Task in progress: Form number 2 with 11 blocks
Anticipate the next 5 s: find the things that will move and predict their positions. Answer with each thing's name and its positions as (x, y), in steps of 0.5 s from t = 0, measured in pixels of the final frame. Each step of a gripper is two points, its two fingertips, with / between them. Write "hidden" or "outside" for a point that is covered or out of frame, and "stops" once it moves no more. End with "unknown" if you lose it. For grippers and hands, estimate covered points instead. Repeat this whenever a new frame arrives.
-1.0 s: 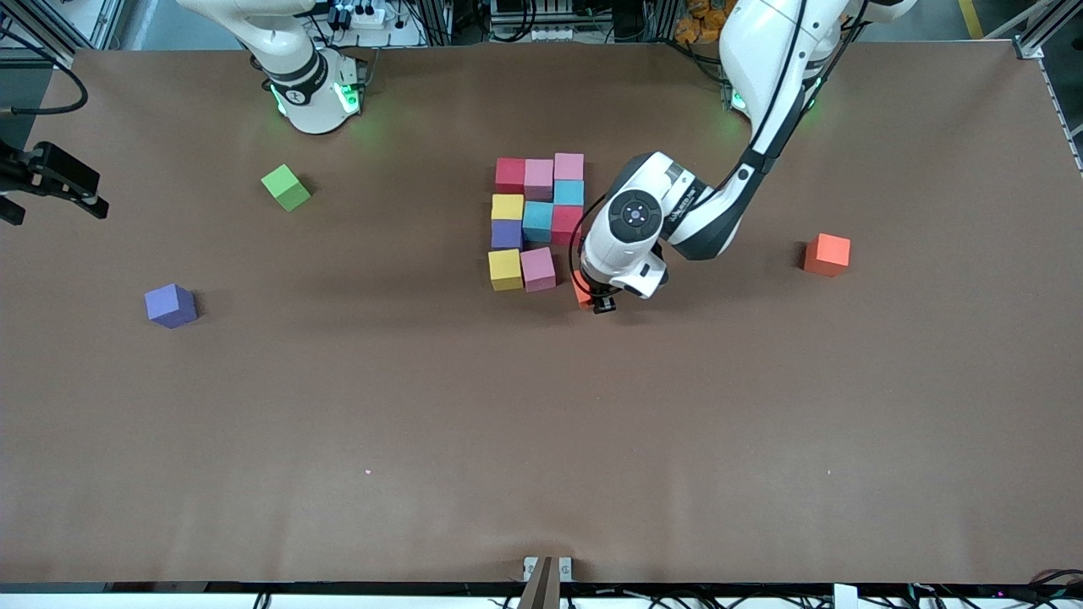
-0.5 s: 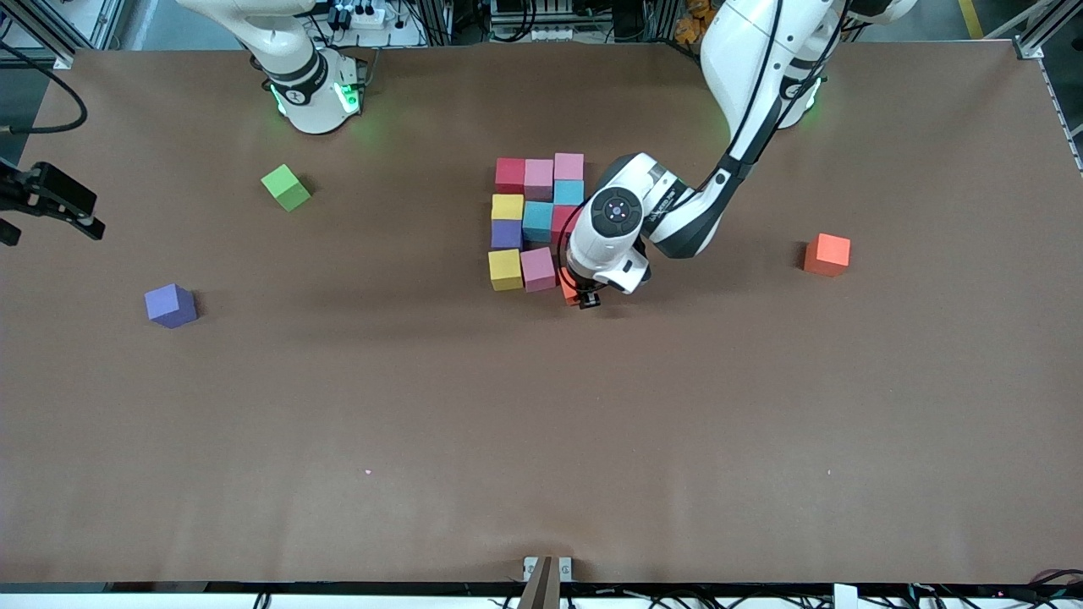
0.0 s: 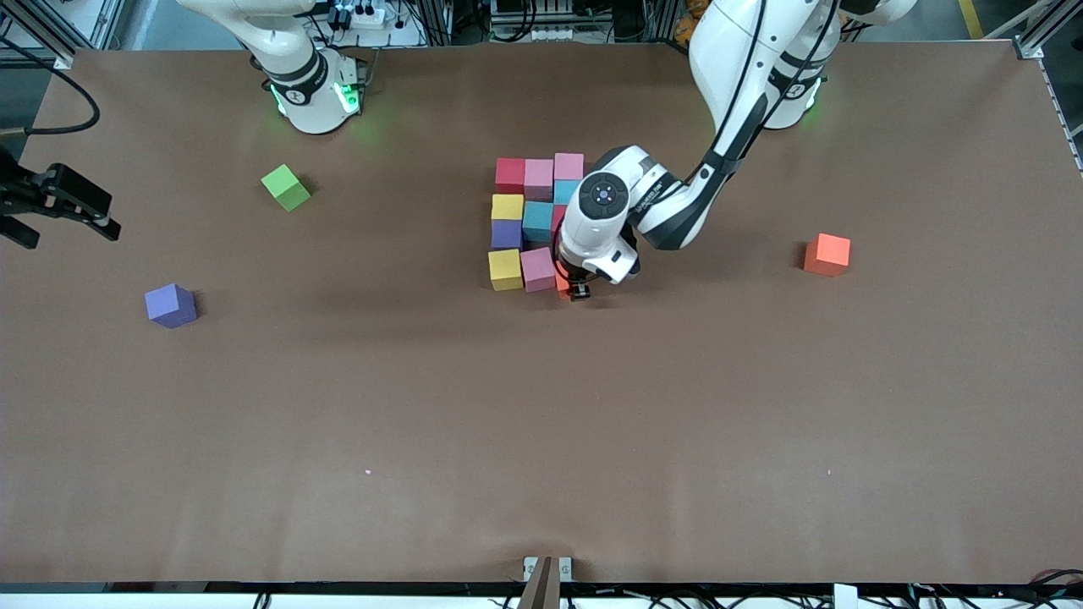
robot's left gripper: (572, 292)/(566, 267) (571, 288)/(566, 262) (569, 277)/(565, 252) (567, 279)/(563, 254) (565, 284)/(561, 258) (567, 296)/(560, 256) (562, 285)/(554, 243) (612, 270)/(620, 225) (656, 277)/(689, 240) (755, 297)/(807, 274) (832, 277)/(896, 266)

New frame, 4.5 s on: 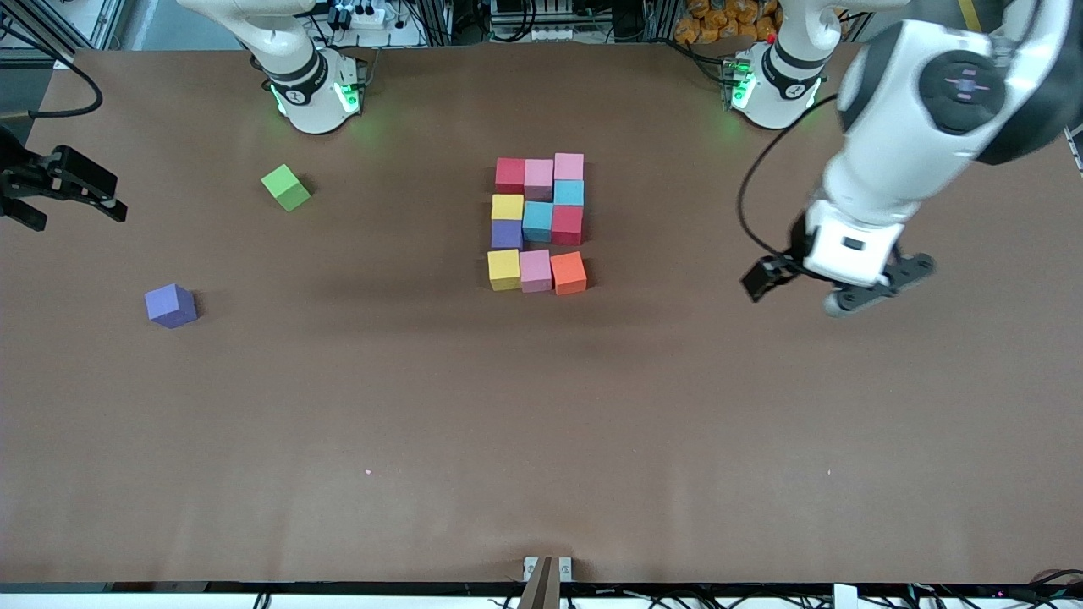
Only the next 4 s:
robot's left gripper: (756, 297)/(808, 274) (833, 277)/(896, 265) (886, 254)/(955, 243) (890, 238)/(960, 227) (894, 238)/(964, 227) (906, 235)/(976, 224) (903, 232)/(976, 226) (900, 231)/(973, 226) (886, 223)/(958, 219)

